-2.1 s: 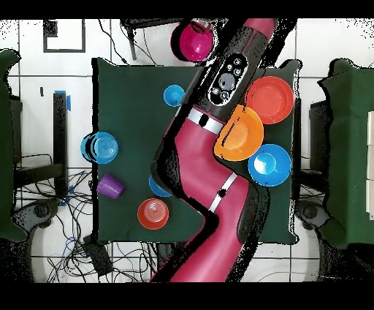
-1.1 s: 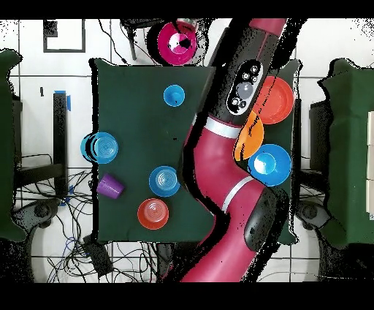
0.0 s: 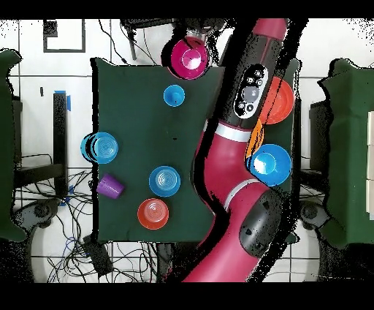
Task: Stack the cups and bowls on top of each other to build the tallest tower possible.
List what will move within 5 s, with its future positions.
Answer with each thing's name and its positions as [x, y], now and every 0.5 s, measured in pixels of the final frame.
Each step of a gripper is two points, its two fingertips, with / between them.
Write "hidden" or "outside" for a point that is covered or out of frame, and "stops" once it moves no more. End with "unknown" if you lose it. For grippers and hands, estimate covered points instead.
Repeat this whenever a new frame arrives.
magenta bowl: [189, 58] [186, 67] [183, 71] [186, 73] [186, 72] [181, 72] [175, 71] [174, 68] [174, 62] [173, 55] [177, 46]
gripper: [192, 46]/[192, 46] [188, 55]/[188, 55] [186, 59]/[186, 59] [191, 60]/[191, 60] [191, 61]/[191, 61] [184, 60]/[184, 60] [177, 60]/[177, 60] [177, 57]/[177, 57] [177, 48]/[177, 48] [178, 42]/[178, 42] [184, 32]/[184, 32]

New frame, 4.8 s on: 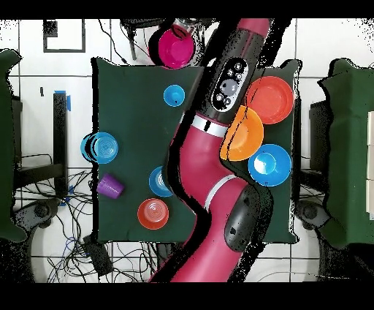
magenta bowl: [176, 49] [178, 41] [181, 40] [189, 45] [192, 50] [185, 58] [176, 66] [171, 70] stops
gripper: [182, 36]/[182, 36] [184, 28]/[184, 28] [188, 28]/[188, 28] [199, 30]/[199, 30] [201, 38]/[201, 38] [190, 47]/[190, 47] [181, 56]/[181, 56] [175, 62]/[175, 62] stops

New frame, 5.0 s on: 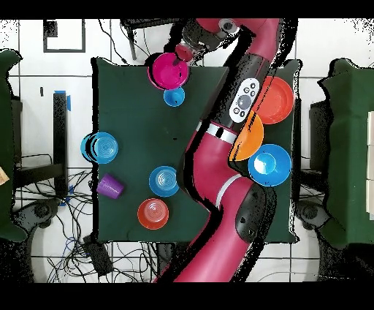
magenta bowl: [170, 71] [171, 68] [172, 66] [179, 67] [186, 68] [186, 68] [184, 69] [180, 73] [179, 78] [177, 83] [178, 82]
gripper: [175, 63]/[175, 63] [176, 59]/[176, 59] [177, 57]/[177, 57] [186, 58]/[186, 58] [194, 60]/[194, 60] [193, 60]/[193, 60] [189, 60]/[189, 60] [185, 64]/[185, 64] [183, 70]/[183, 70] stops

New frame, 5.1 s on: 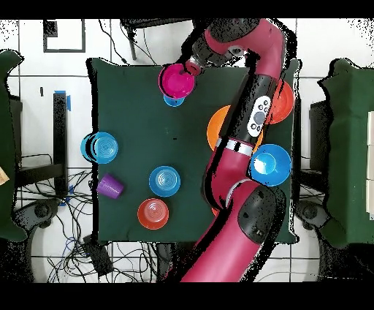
magenta bowl: [178, 81] [179, 80] [180, 83] [182, 86] [180, 86] [179, 86] [181, 86] [187, 89] [189, 94] [187, 96] [182, 98]
gripper: [182, 71]/[182, 71] [182, 69]/[182, 69] [184, 73]/[184, 73] [186, 78]/[186, 78] [186, 78]/[186, 78] [185, 78]/[185, 78] [188, 78]/[188, 78] [194, 81]/[194, 81] [196, 87]/[196, 87] [194, 88]/[194, 88] [189, 91]/[189, 91]

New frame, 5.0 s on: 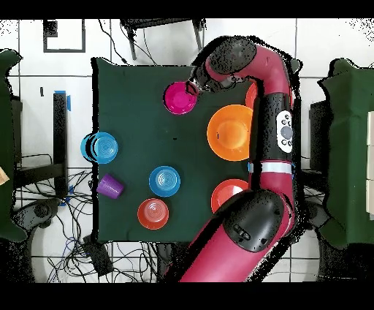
magenta bowl: [181, 98] [171, 100] [163, 99] [164, 93] [169, 86] [174, 84] [177, 87] [177, 87] [176, 90] [172, 96] [171, 98]
gripper: [187, 91]/[187, 91] [177, 93]/[177, 93] [170, 92]/[170, 92] [171, 84]/[171, 84] [180, 78]/[180, 78] [182, 77]/[182, 77] [185, 79]/[185, 79] [186, 80]/[186, 80] [185, 82]/[185, 82] [180, 89]/[180, 89] [179, 92]/[179, 92]

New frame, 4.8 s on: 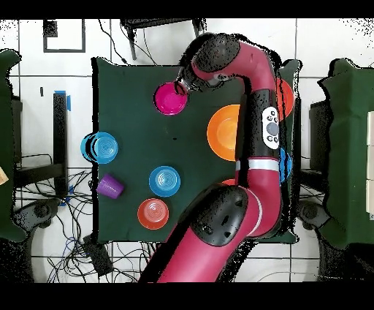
magenta bowl: [171, 98] [171, 98] [172, 98] [172, 98] [173, 97] [174, 97] [176, 97] [178, 95] [178, 91] stops
gripper: [179, 92]/[179, 92] [180, 91]/[180, 91] [180, 92]/[180, 92] [179, 92]/[179, 92] [180, 90]/[180, 90] [181, 91]/[181, 91] [184, 92]/[184, 92] [186, 89]/[186, 89] [187, 83]/[187, 83] stops

